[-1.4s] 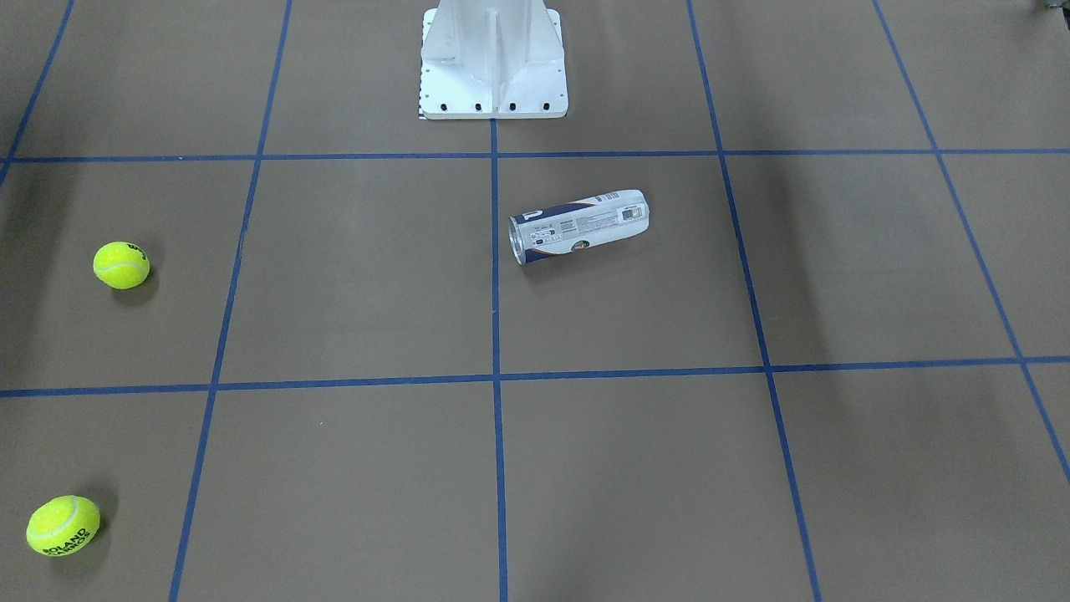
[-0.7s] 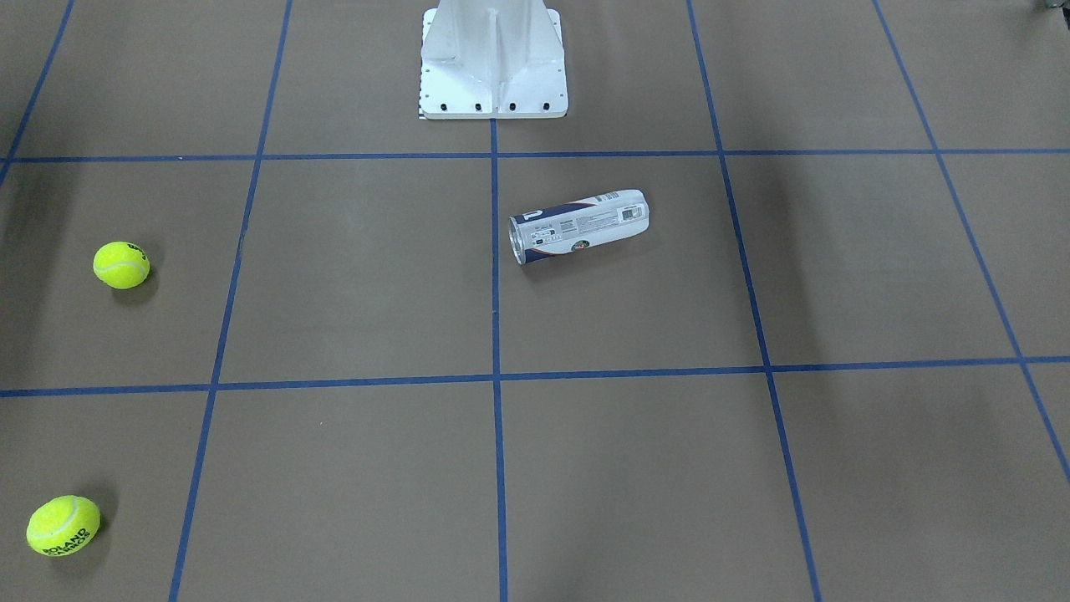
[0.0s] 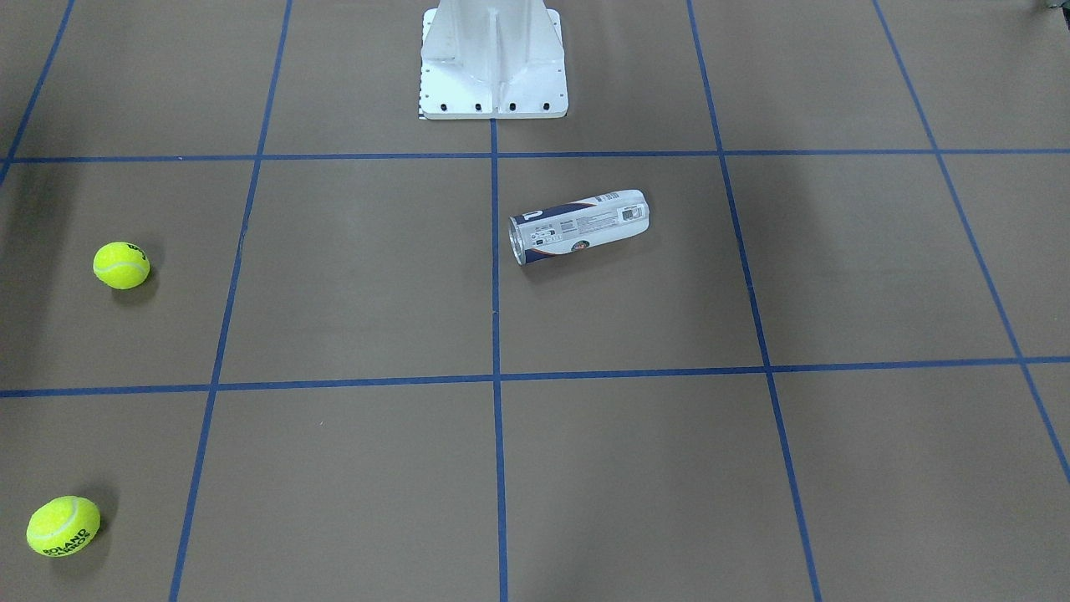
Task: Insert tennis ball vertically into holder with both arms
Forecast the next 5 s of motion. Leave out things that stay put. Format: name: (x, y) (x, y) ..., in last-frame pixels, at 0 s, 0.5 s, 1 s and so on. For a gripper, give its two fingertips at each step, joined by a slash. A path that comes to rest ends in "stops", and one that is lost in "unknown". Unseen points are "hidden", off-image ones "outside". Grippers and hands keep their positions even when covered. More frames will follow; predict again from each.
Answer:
robot's left gripper: outside (1019, 299)/(939, 256) (810, 273)/(748, 219) (656, 241)/(615, 187) (580, 221)/(549, 172) (558, 228)/(532, 179) (545, 242)/(522, 194) (535, 255)/(515, 209) (529, 248)/(510, 201) (529, 250)/(510, 204) (524, 255)/(506, 209)

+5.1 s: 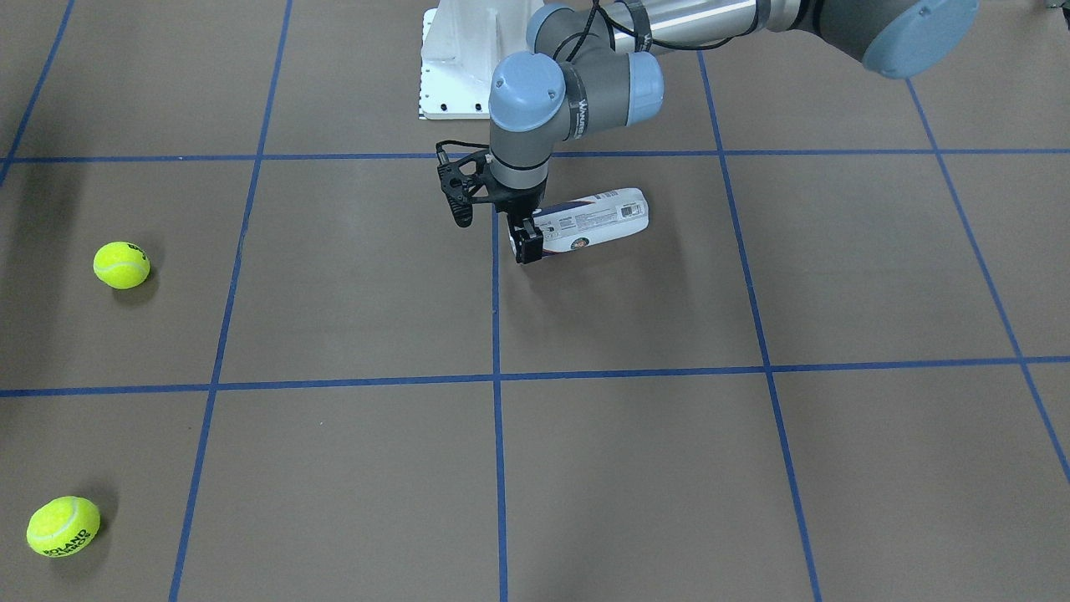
clear tennis ball can: (578, 224) (578, 225) (578, 226) (576, 225) (571, 221) (548, 194) (525, 238) (501, 282) (513, 295) (523, 294) (527, 290)
robot's left gripper: (523, 257)/(505, 211) (525, 263)/(507, 218) (528, 267)/(510, 222) (526, 264)/(510, 224) (515, 257)/(499, 217) (501, 226)/(471, 184) (484, 221)/(433, 173) (509, 291)/(454, 245) (538, 298)/(486, 257) (547, 284)/(498, 247) (553, 290)/(506, 255)

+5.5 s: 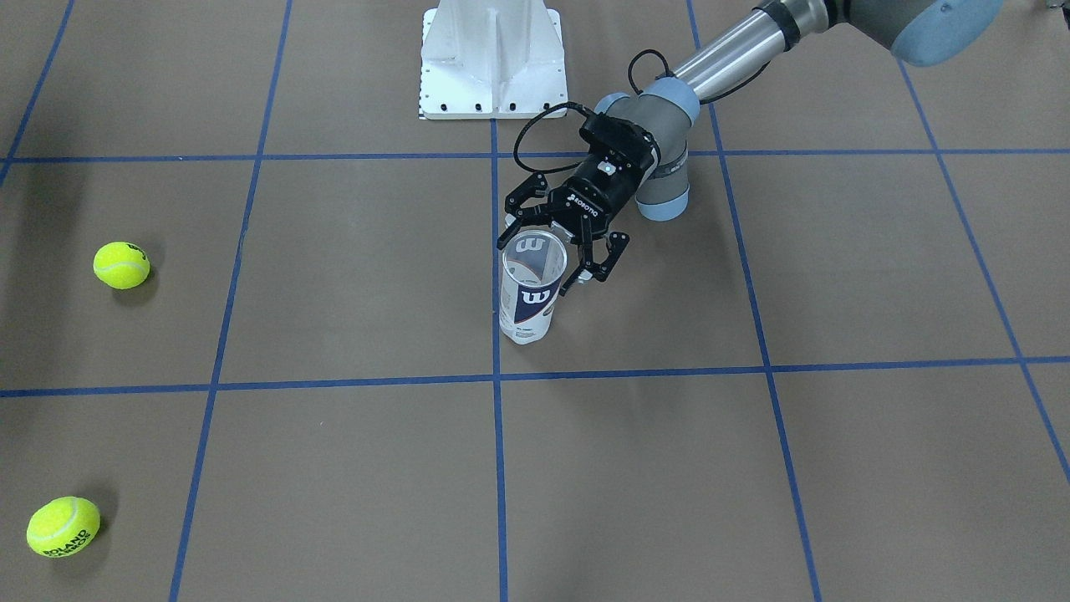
yellow tennis ball: (120, 264) (120, 264) (120, 264) (120, 264) (120, 264) (120, 264) (120, 264) (122, 264) (126, 261) (93, 242) (43, 216)
robot's left gripper: (558, 288)/(501, 245) (548, 259)/(488, 211) (576, 217)/(508, 171) (614, 214)/(545, 174) (630, 224)/(563, 187) (634, 228)/(569, 192) (632, 230)/(568, 194) (630, 231)/(567, 194) (628, 230)/(565, 193) (629, 231)/(567, 194) (639, 238)/(580, 202)
robot's right gripper: outside outside outside (131, 327)/(56, 362) (111, 317)/(38, 337) (120, 296)/(52, 313) (138, 277)/(74, 293) (148, 267)/(86, 283) (143, 268)/(101, 280) (133, 259)/(94, 271) (54, 236)/(20, 253)

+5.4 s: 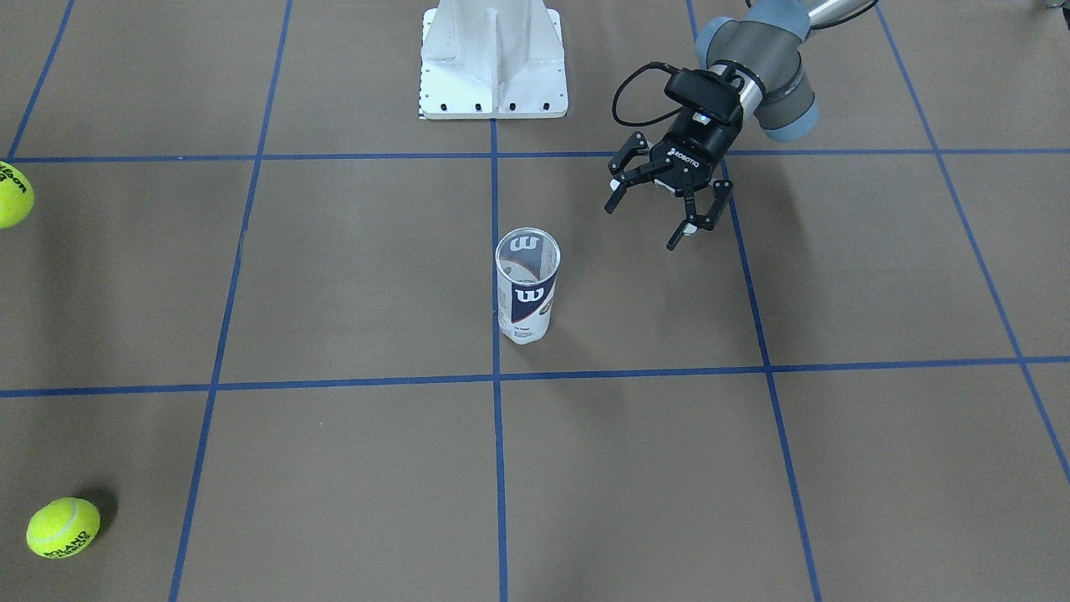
yellow tennis ball: (3, 194) hidden hidden hidden hidden hidden (107, 173) (214, 193) (306, 209) (347, 209) (388, 209)
robot's left gripper: (665, 246)/(609, 212) (690, 251)/(638, 219) (701, 250)/(650, 217) (701, 253)/(651, 221) (706, 256)/(659, 224) (656, 266)/(610, 233) (611, 272)/(566, 237) (597, 274)/(552, 238) (596, 273)/(551, 237) (581, 266)/(537, 230) (555, 271)/(511, 233)
robot's right gripper: outside outside outside outside outside outside (104, 164)/(74, 193) (206, 177)/(168, 203) (336, 210)/(297, 231) (389, 208)/(350, 228) (406, 205)/(368, 226)

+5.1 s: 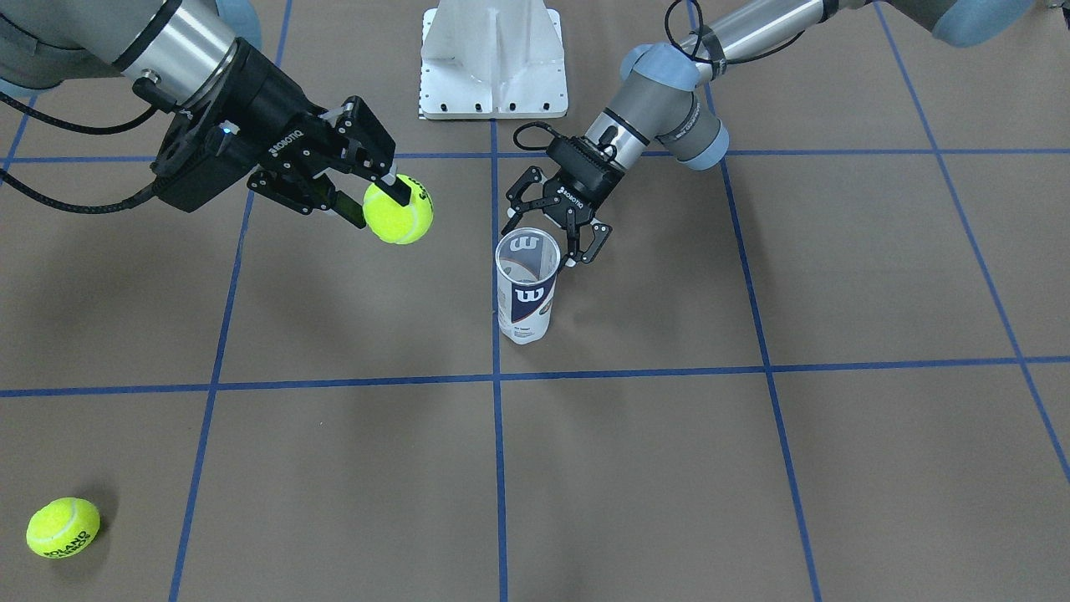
yellow tennis ball: (398, 209) (407, 210) (414, 210) (418, 210) (421, 209) (429, 210) (440, 211) (466, 207) (486, 216) (497, 236) (508, 256)
robot's left gripper: (551, 273)/(507, 235) (559, 286)/(513, 250) (563, 294)/(516, 258) (546, 306)/(498, 272) (552, 316)/(503, 282) (553, 318)/(504, 284) (544, 321)/(495, 287) (538, 326)/(490, 292) (533, 327)/(493, 299) stops
robot's right gripper: (408, 206)/(370, 226) (417, 206)/(378, 227) (425, 206)/(386, 227) (429, 204)/(390, 226) (432, 204)/(393, 225) (441, 204)/(403, 225) (452, 206)/(413, 227) (476, 202)/(436, 225) (509, 203)/(469, 225) (523, 230)/(482, 249) (524, 255)/(483, 271)

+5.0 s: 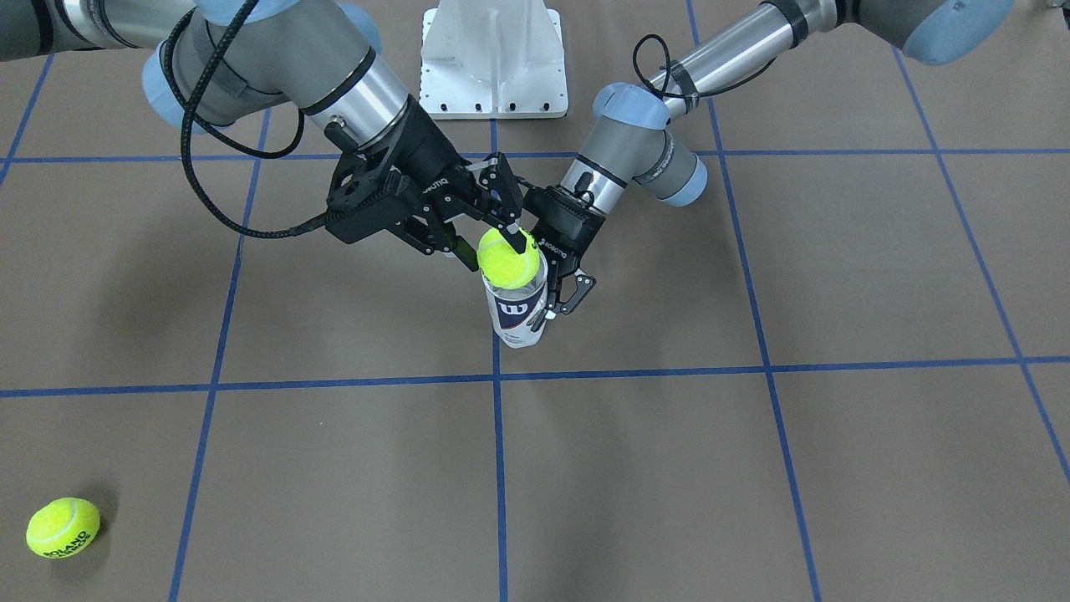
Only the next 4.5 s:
yellow tennis ball: (508, 256) (512, 266) (515, 273) (517, 273) (517, 275) (519, 287) (522, 303) stops
robot's right gripper: (524, 255)/(482, 271) (529, 257)/(487, 272) (541, 244)/(474, 271) (562, 233)/(497, 258) (545, 258)/(530, 264) (534, 275)/(534, 275) (540, 274)/(540, 274) (540, 274)/(540, 274) (458, 329)/(412, 339) (256, 400)/(170, 416)

